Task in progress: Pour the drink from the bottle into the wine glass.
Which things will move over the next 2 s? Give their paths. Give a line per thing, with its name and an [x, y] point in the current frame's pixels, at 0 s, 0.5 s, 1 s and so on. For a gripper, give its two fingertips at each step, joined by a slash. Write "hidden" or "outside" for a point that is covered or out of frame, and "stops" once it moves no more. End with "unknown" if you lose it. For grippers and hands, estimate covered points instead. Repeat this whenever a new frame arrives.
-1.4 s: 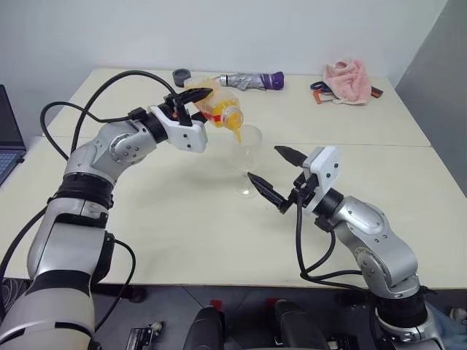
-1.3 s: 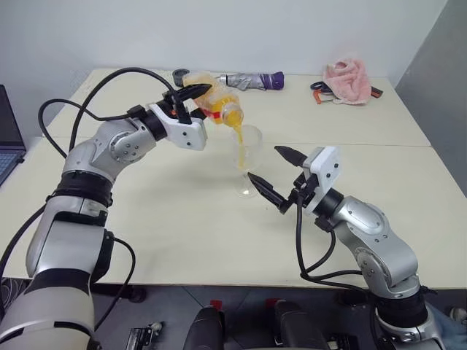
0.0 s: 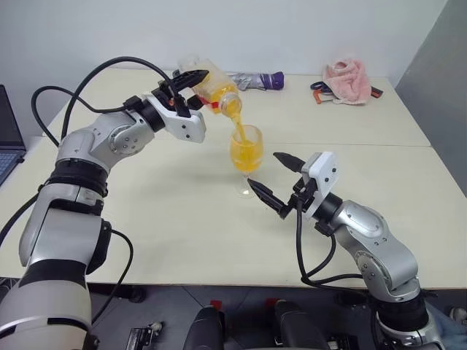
clear plastic bottle of orange drink: [211, 86] [215, 87] [213, 85] [149, 125] [126, 155]
left gripper: [209, 71]/[207, 96] [211, 76]/[215, 99] [202, 79]/[219, 95] [138, 127]/[160, 130] [114, 159]/[137, 159]
right gripper: [247, 179]/[273, 153] [246, 178]/[273, 153] [245, 178]/[272, 151] [245, 200]/[264, 167] [236, 213]/[251, 176]

